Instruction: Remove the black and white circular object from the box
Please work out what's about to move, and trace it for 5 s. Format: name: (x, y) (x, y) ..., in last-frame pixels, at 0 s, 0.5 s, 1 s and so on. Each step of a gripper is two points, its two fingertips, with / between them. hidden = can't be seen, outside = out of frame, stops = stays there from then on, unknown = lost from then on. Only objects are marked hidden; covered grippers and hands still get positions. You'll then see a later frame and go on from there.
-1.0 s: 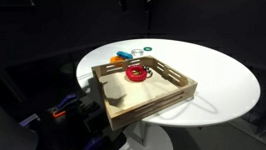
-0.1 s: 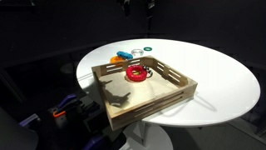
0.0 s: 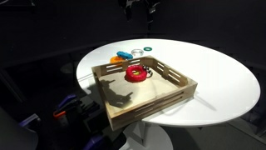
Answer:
black and white striped ring: (146, 71) (146, 71) (146, 71) (146, 71) (146, 71) (146, 71) (146, 71) (147, 71) (148, 71) (149, 63) (147, 52)
black robot gripper: (129, 22)/(150, 23) (131, 34)/(150, 37) (134, 46)/(150, 50) (136, 53)/(151, 59) (138, 58)/(152, 63) (140, 63)/(153, 68) (141, 65)/(152, 70) (143, 67)/(149, 70) (145, 68)/(148, 69) (146, 60)/(148, 61) (143, 50)/(145, 50)

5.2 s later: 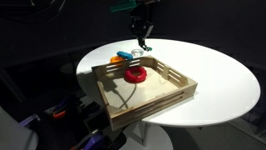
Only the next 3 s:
black and white striped ring: (145, 47) (134, 42) (127, 44) (131, 57) (134, 63) stops
black robot gripper: (140, 45)/(143, 45) (130, 40)/(133, 40) (124, 41)/(127, 41) (119, 42)/(128, 42) (119, 37)/(133, 37) (120, 27)/(136, 26) (119, 8)/(137, 6)

